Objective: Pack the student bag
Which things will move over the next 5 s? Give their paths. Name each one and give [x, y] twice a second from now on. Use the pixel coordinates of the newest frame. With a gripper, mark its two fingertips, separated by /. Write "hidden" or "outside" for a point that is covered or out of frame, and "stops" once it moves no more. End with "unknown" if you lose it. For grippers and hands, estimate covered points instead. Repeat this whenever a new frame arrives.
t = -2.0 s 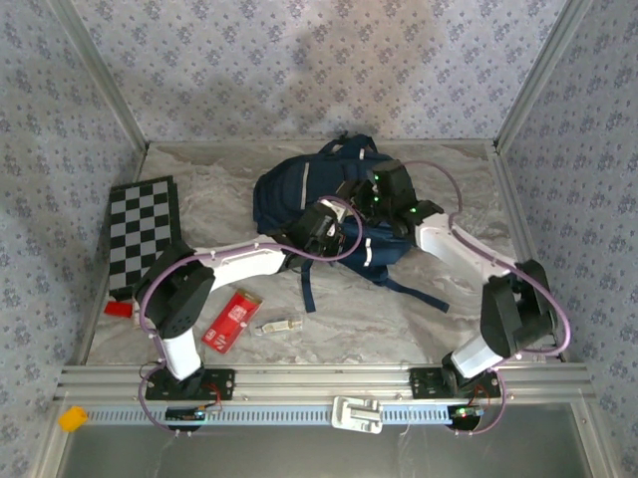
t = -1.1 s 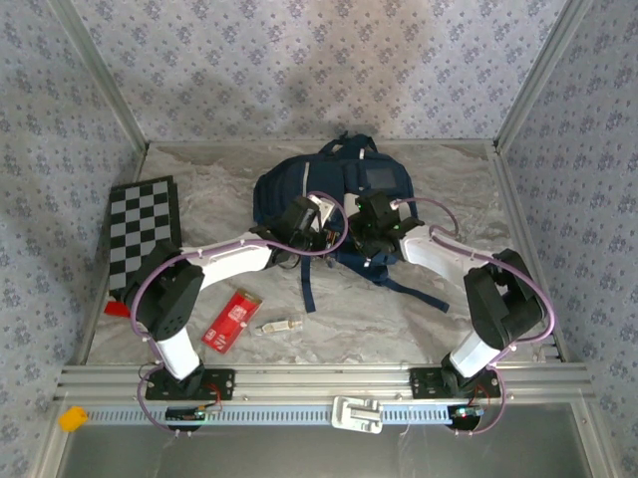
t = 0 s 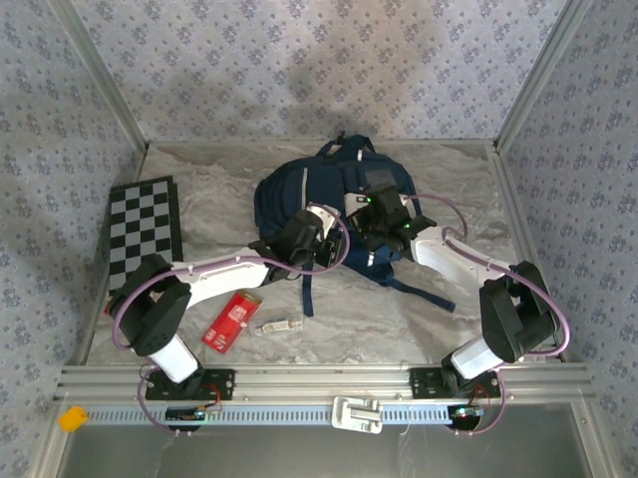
robot's left gripper: [328, 237]/[342, 243] [332, 233]/[348, 238] [343, 231]/[343, 231] [329, 229]/[329, 229] [324, 240]/[332, 243] [333, 237]/[346, 244] [341, 233]/[346, 235] [342, 235]/[342, 235] [334, 239]/[341, 242] [336, 233]/[351, 238] [344, 228]/[344, 229]

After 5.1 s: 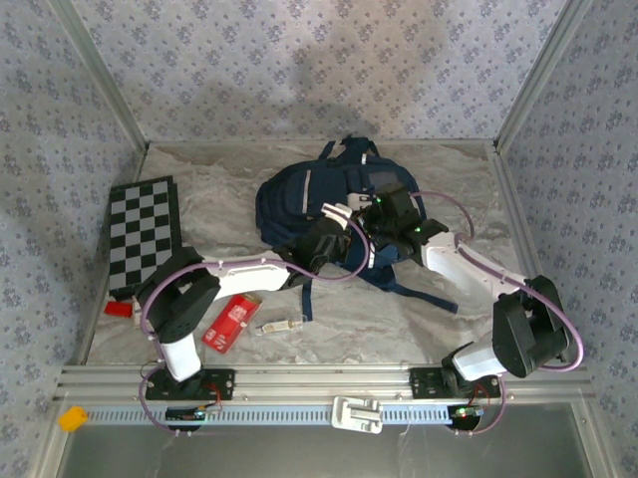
navy blue backpack: [341, 211] [340, 212] [340, 209] [339, 205] [339, 202] [341, 200] [342, 198] [347, 200] [350, 202] stops
robot's left gripper: [343, 229]/[343, 229] [333, 232]/[333, 232] [322, 236]/[322, 236] [336, 245]/[336, 245] [354, 247]/[354, 247] [350, 248]/[350, 248] [314, 239]/[314, 239] [359, 245]/[359, 245] [358, 245]/[358, 245] [337, 247]/[337, 247] [323, 245]/[323, 245]
robot's right gripper: [356, 222]/[356, 222] [357, 224]/[357, 224] [363, 224]/[363, 224] [376, 204]/[378, 205] [367, 212]/[378, 225] [361, 227]/[361, 228] [379, 210]/[379, 210] [384, 207]/[399, 221] [366, 227]/[375, 238] [381, 231]/[381, 232] [392, 205]/[401, 217]

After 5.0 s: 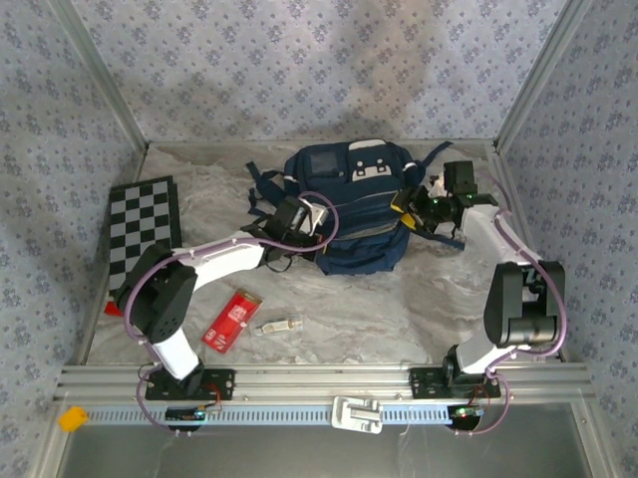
robot's left gripper: [323, 244]/[323, 244] [327, 245]/[327, 245] [327, 244]/[328, 244] [310, 227]/[310, 227] [312, 227]/[312, 227] [297, 218]/[297, 218] [274, 223]/[286, 224] [234, 274]/[252, 268] [215, 309]/[236, 299] [208, 328]/[218, 319] [212, 323]/[216, 320]
robot's right gripper: [393, 206]/[401, 217] [361, 233]/[373, 249] [358, 228]/[362, 234] [369, 223]/[370, 224] [374, 216]/[374, 216] [383, 215]/[383, 215] [373, 219]/[381, 230] [332, 271]/[352, 277] [280, 298]/[301, 296] [256, 296]/[274, 296] [247, 299]/[262, 300]

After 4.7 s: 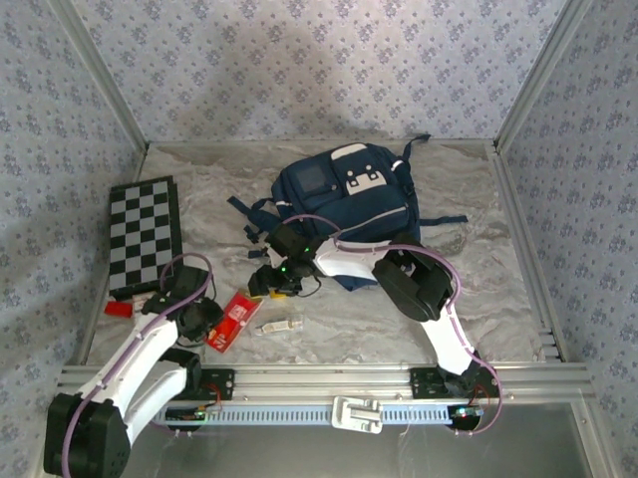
flat red package: [233, 321] [232, 318] [247, 292] [300, 273] [380, 257] [408, 263] [412, 266] [401, 256] [379, 236] [348, 214] hidden
robot's left gripper: [211, 325]/[216, 320] [212, 322]/[216, 319] [213, 308]/[220, 302] [226, 249]/[243, 243] [307, 226]/[327, 239] [342, 223]/[358, 243] [356, 227]/[370, 250] [362, 222]/[362, 222] [353, 187]/[353, 187] stops
robot's right gripper: [253, 296]/[271, 297] [247, 296]/[258, 297] [254, 284]/[254, 284] [314, 231]/[314, 231] [409, 238]/[409, 239] [439, 258]/[439, 258] [441, 260]/[441, 260] [441, 256]/[441, 256] [401, 225]/[401, 225] [375, 205]/[375, 205] [383, 211]/[396, 222]

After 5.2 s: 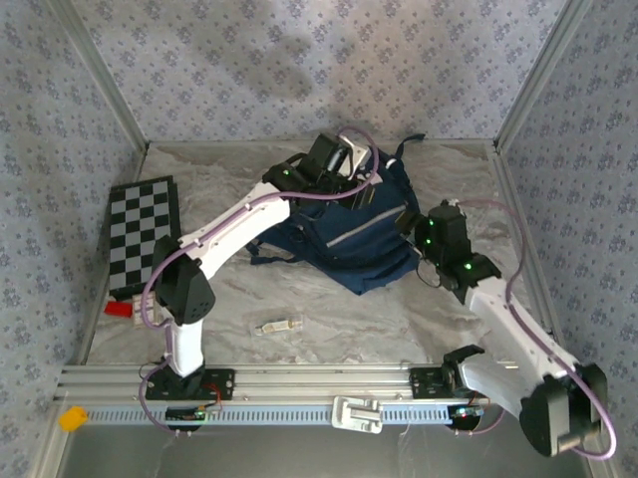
navy blue backpack: [347, 215] [346, 214] [346, 214] [346, 214] [346, 213] [346, 209] [345, 213] [343, 210] [337, 195] stops
robot's left gripper: [351, 185]/[366, 192] [279, 195]/[294, 188] [291, 206]/[300, 198] [293, 208]/[297, 204] [298, 206]/[298, 206] [295, 220]/[295, 220] [295, 213]/[295, 213] stops
robot's right gripper: [403, 220]/[417, 232] [360, 255]/[378, 264] [358, 254]/[376, 264] [362, 256]/[379, 267] [367, 245]/[385, 256] [370, 206]/[391, 216] [364, 229]/[395, 236] [327, 242]/[349, 249] [336, 216]/[359, 221] [312, 222]/[331, 224] [313, 223]/[325, 226]

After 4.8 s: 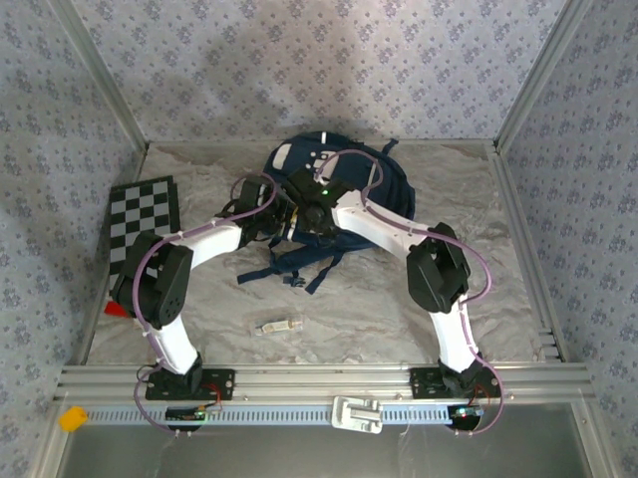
navy blue backpack: [337, 193] [337, 193] [336, 193] [336, 193] [334, 193] [330, 198] [331, 200] [331, 201] [333, 203] [338, 206] [343, 209]
robot's left gripper: [296, 210]/[296, 210] [296, 211]/[296, 211] [295, 212]/[295, 212] [291, 210]/[291, 210] [287, 209]/[287, 209] [277, 180]/[278, 179] [287, 215]/[293, 203] [304, 228]/[307, 221] [305, 225]/[306, 225] [292, 205]/[292, 205] [266, 200]/[272, 187]
robot's right gripper: [311, 224]/[326, 227] [314, 222]/[325, 225] [320, 227]/[327, 229] [325, 230]/[332, 230] [329, 231]/[329, 231] [335, 239]/[335, 239] [317, 240]/[317, 240] [317, 242]/[317, 242] [319, 244]/[319, 244] [345, 241]/[346, 241] [304, 235]/[305, 234]

